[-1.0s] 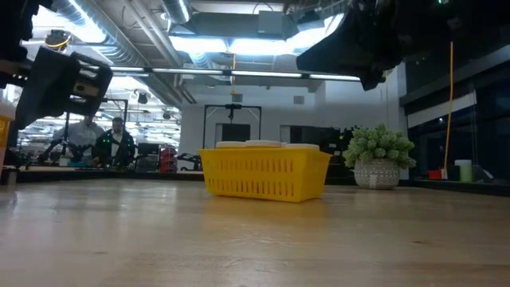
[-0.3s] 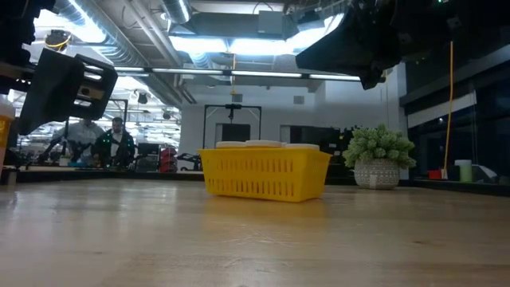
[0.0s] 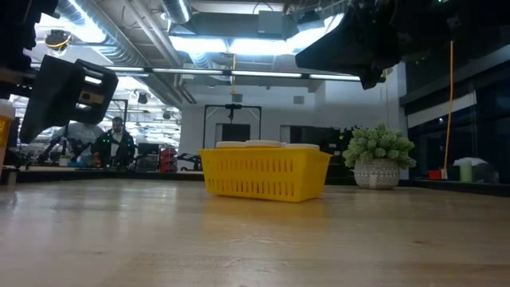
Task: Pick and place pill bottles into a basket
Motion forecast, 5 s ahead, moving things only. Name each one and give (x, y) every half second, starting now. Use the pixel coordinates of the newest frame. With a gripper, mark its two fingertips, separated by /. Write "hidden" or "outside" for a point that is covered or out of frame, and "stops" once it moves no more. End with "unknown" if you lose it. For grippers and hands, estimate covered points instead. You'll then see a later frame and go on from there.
amber pill bottle with white cap: (1, 147) (2, 147) (35, 126) (89, 93) (144, 72) (202, 70) (274, 85) (298, 104) (293, 119) (293, 136) (293, 148)
robot's left gripper: (27, 132)/outside (22, 121)/outside (23, 112)/outside (69, 47)/outside (158, 53)/(122, 38) (203, 51)/(180, 36) (280, 66)/(268, 55) (298, 82)/(290, 74) (294, 93)/(289, 86) (295, 112)/(290, 108) (293, 115)/(288, 111)
robot's right gripper: (293, 60)/(293, 61) (293, 60)/(293, 61) (293, 60)/(293, 61) (294, 57)/(294, 58) (318, 63)/(317, 64) (337, 88)/(337, 88) (346, 89)/(346, 90) (346, 89)/(346, 89) (346, 88)/(346, 88) (344, 82)/(344, 83) (342, 84)/(342, 84)

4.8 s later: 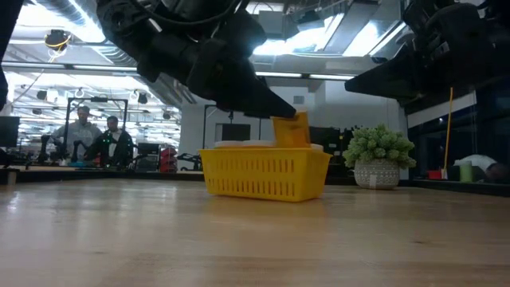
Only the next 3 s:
amber pill bottle with white cap: (292, 137) (293, 163) stops
robot's left gripper: (294, 113)/(289, 109) (294, 113)/(289, 108) (297, 100)/(293, 94) (263, 28)/(257, 20) (174, 12)/(174, 11) (141, 40)/(141, 40) (138, 57)/(138, 57)
robot's right gripper: (342, 84)/(342, 84) (342, 84)/(342, 84) (342, 84)/(342, 84) (345, 57)/(344, 57) (359, 38)/(358, 39) (372, 33)/(371, 33) (409, 27)/(409, 28)

